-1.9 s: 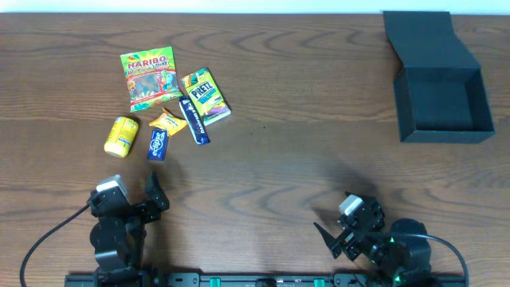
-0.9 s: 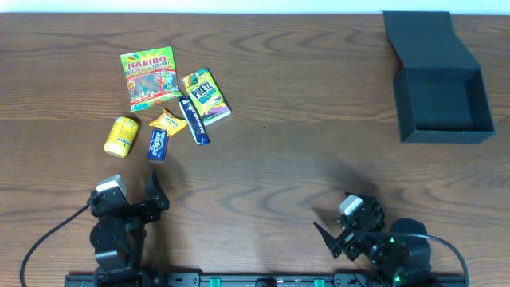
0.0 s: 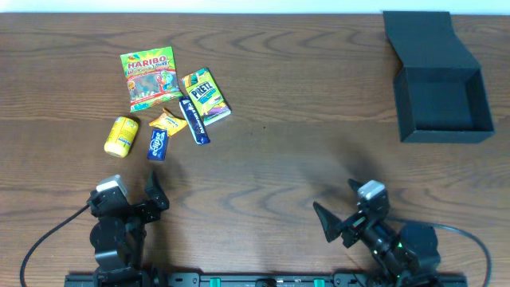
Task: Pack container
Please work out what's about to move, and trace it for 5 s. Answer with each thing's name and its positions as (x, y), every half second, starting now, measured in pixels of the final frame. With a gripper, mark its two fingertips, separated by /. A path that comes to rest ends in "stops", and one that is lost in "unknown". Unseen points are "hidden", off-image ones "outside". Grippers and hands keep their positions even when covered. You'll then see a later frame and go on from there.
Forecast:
black box with open lid: (439, 80) (439, 80) (439, 80) (439, 80) (439, 80) (440, 84) (374, 86) (317, 90) (294, 96) (284, 99) (284, 99)
right gripper: (314, 203)/(350, 179) (330, 177)/(362, 174) (363, 134)/(400, 133) (386, 109)/(423, 104) (392, 114)/(420, 114) (398, 118)/(414, 120) (347, 128)/(357, 129) (286, 136)/(300, 136) (244, 139)/(266, 142) (243, 138)/(269, 139) (297, 157)/(330, 154)

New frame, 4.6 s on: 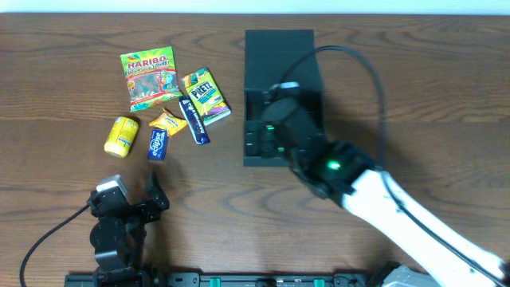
left gripper: (118, 179)/(153, 171) (118, 179)/(153, 171) (118, 178)/(153, 171) (119, 177)/(154, 169) (129, 171)/(165, 167) (130, 157)/(168, 154) (114, 119)/(153, 115) (113, 71)/(149, 65) (130, 65)/(165, 61) (140, 75)/(162, 73) (141, 77)/(161, 75)
right gripper: (249, 137)/(275, 137) (309, 162)/(344, 159) (347, 180)/(388, 175) (351, 188)/(394, 186) (353, 191)/(396, 190) stops

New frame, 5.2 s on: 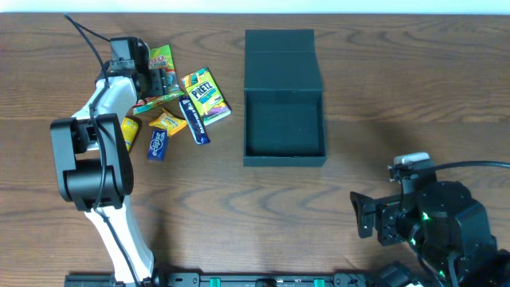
green Haribo bag: (152, 78) (151, 79) (150, 77) (163, 64) (207, 50) (273, 76) (295, 100) (294, 119) (293, 127) stops
left gripper: (139, 77)/(164, 75) (142, 79)/(162, 77) (146, 76)/(156, 75) (158, 60)/(168, 59) (199, 46)/(210, 46) (265, 75)/(276, 77) (293, 99)/(304, 103) (299, 115)/(309, 120) (291, 115)/(316, 125) (222, 102)/(253, 110) (146, 88)/(180, 92)

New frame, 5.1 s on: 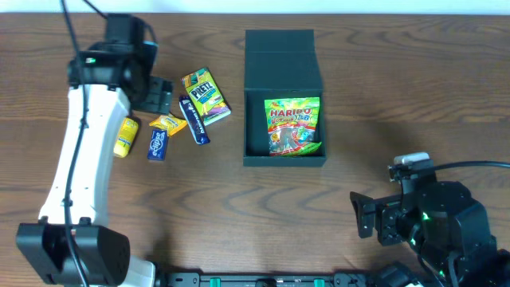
yellow candy bottle: (121, 136) (121, 136) (120, 136) (117, 136) (156, 104) (198, 70) (254, 101) (269, 124) (264, 126) (263, 130) (263, 134)
left gripper: (135, 86)/(170, 90) (104, 100)/(135, 104) (107, 115)/(135, 120) (107, 119)/(129, 123) (144, 89)/(167, 90) (185, 56)/(208, 55) (245, 82)/(267, 85) (261, 107)/(284, 112) (255, 110)/(278, 114) (253, 115)/(277, 117) (251, 119)/(279, 121)

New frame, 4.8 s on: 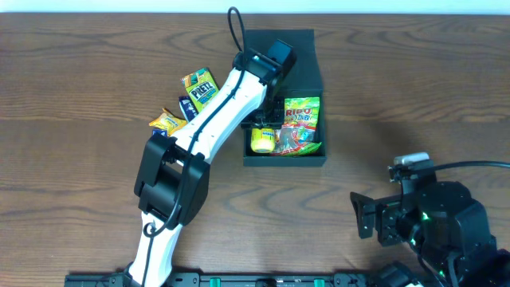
left gripper: (253, 119)/(277, 120) (247, 121)/(281, 122) (246, 92)/(278, 96) (249, 94)/(276, 98) (251, 105)/(274, 108) (232, 88)/(258, 92) (169, 58)/(200, 59) (150, 85)/(174, 65) (157, 120)/(181, 96) (159, 131)/(182, 109) (164, 134)/(181, 114)

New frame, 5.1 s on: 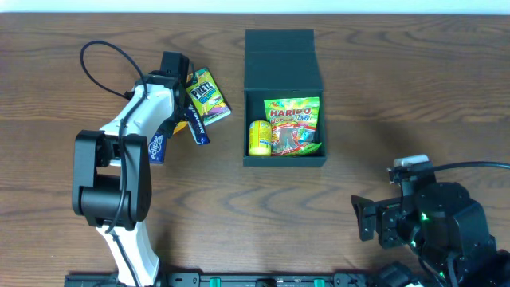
small orange snack packet: (170, 123) (169, 122) (168, 122) hidden hidden hidden hidden (259, 115) stops
left gripper: (165, 134)/(181, 115) (168, 133)/(179, 118) (182, 129)/(190, 118) (215, 124)/(223, 113) (248, 119)/(256, 108) (261, 119)/(271, 106) (261, 123)/(273, 107) (257, 119)/(273, 100) (242, 102)/(262, 85) (206, 81)/(231, 76) (190, 73)/(221, 73)

